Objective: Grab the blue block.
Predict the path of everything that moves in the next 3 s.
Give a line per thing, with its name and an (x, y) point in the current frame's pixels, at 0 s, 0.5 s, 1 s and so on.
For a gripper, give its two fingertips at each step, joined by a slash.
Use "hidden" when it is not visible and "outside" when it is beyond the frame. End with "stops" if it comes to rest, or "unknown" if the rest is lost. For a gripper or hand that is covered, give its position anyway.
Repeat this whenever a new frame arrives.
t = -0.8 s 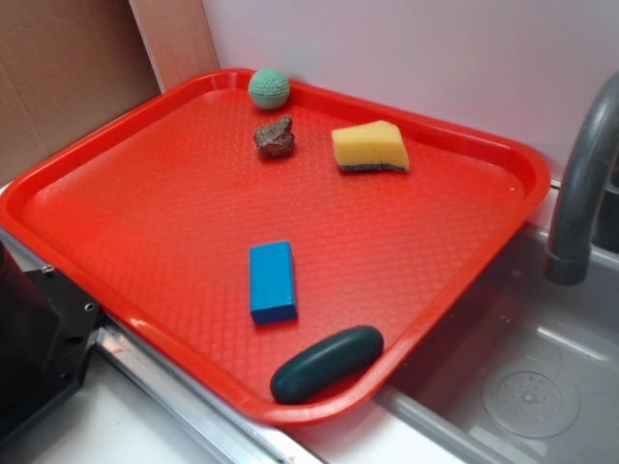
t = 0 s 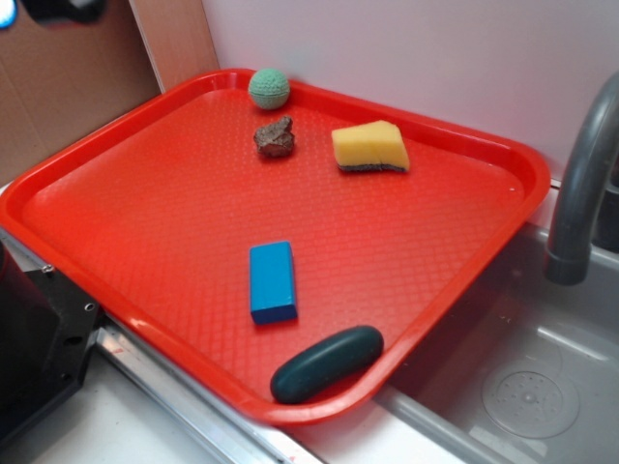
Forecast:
blue block: (273, 282) (273, 282) (273, 282) (271, 268) (217, 200) (164, 132) (132, 92)
robot's right gripper: (25, 31)/(97, 26) (152, 172)/(254, 156) (225, 254)/(315, 244) (270, 298)/(352, 291) (279, 298)/(340, 296) (227, 193)/(281, 210) (99, 41)/(145, 43)

